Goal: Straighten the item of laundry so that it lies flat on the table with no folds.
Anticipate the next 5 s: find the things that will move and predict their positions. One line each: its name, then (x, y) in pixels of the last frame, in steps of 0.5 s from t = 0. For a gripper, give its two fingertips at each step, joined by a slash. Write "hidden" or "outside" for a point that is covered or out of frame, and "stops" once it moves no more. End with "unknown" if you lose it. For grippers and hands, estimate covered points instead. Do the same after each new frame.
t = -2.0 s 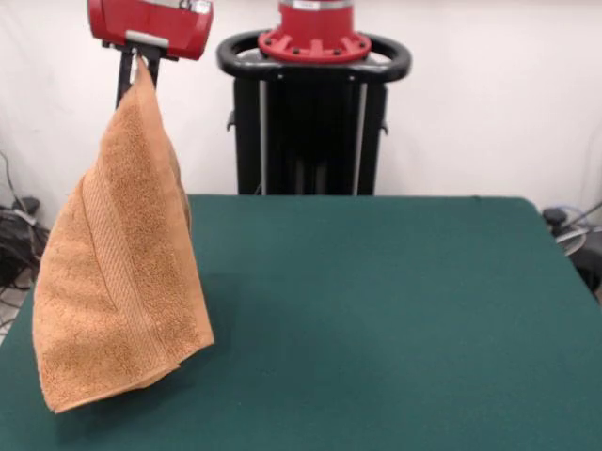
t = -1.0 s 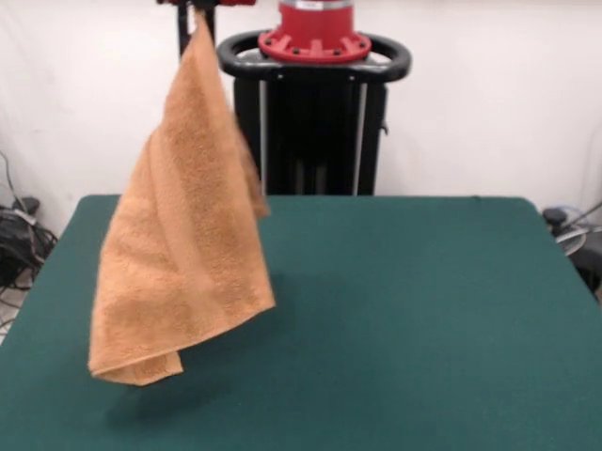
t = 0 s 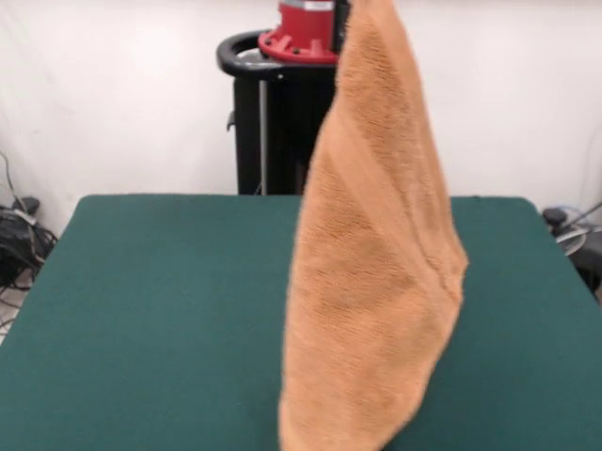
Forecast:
orange towel: (372, 248) (399, 247) (424, 232) (439, 210) (471, 198) (505, 197) (536, 206) (552, 211) (593, 208) (600, 202) (600, 179)
gripper: (362, 53)/(362, 53) (416, 66)/(416, 66) (442, 35)/(442, 35) (469, 17)/(469, 17) (502, 1)/(502, 1) (555, 5)/(555, 5) (581, 23)/(581, 23) outside outside outside outside

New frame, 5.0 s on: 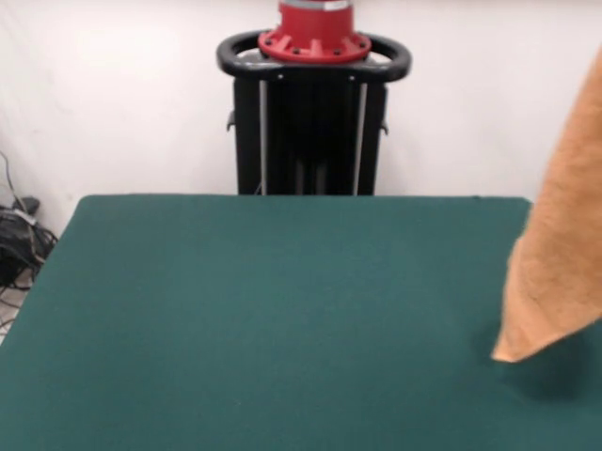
orange towel: (600, 179) (445, 168) (437, 170) (499, 158) (546, 158) (570, 173) (581, 195) (567, 223) (495, 218) (429, 203) (381, 194)
gripper: outside outside outside outside outside outside outside outside (511, 40)/(511, 40) (429, 27)/(429, 27) (370, 29)/(370, 29)

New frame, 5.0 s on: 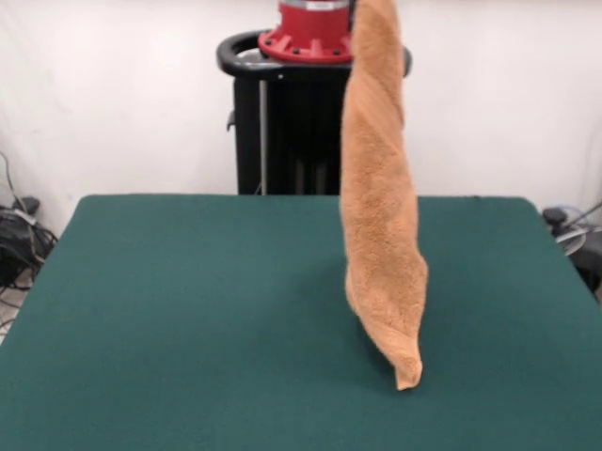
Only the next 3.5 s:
orange towel: (381, 194) (320, 200) (284, 221) (265, 230) (246, 238) (233, 244) (225, 247) (223, 248)
gripper: (370, 29)/(370, 29) (300, 57)/(300, 57) (252, 80)/(252, 80) (225, 87)/(225, 87) (185, 106)/(185, 106) (172, 115)/(172, 115) (158, 121)/(158, 121) (158, 121)/(158, 121)

